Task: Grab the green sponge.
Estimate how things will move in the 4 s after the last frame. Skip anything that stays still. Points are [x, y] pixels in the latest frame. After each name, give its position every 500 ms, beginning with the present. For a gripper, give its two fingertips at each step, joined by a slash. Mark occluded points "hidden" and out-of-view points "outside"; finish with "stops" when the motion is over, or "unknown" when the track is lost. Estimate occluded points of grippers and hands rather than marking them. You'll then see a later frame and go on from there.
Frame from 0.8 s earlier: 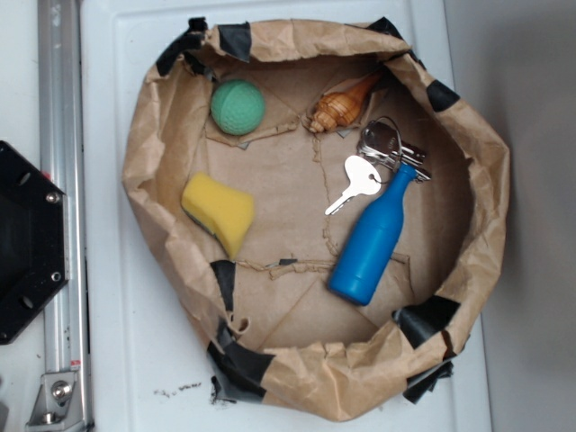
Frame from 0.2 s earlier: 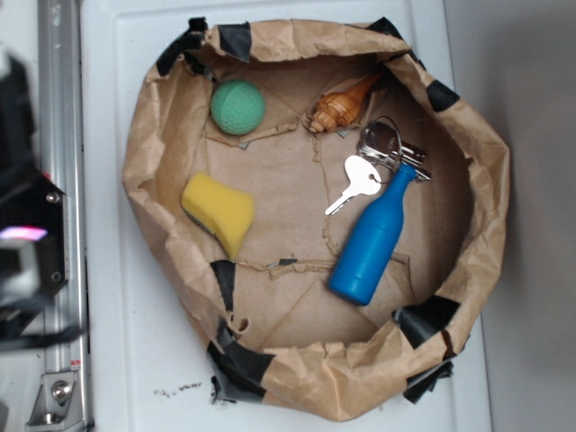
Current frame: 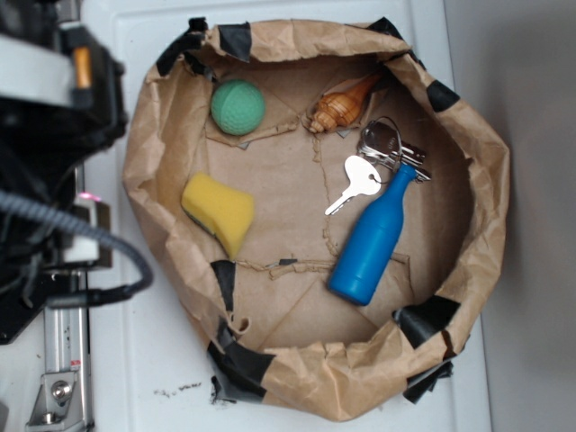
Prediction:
green ball: [237, 107] hidden hidden [241, 107] hidden [293, 91] [287, 89] [279, 87] [280, 86]
robot's right gripper: [89, 102]/[98, 236] [205, 64]/[211, 173] [282, 152]/[274, 235] [283, 161]/[266, 236] [250, 147]/[236, 229] [245, 147]/[234, 233] [240, 153]/[220, 234] [212, 156]/[194, 218] [191, 158]/[180, 202]

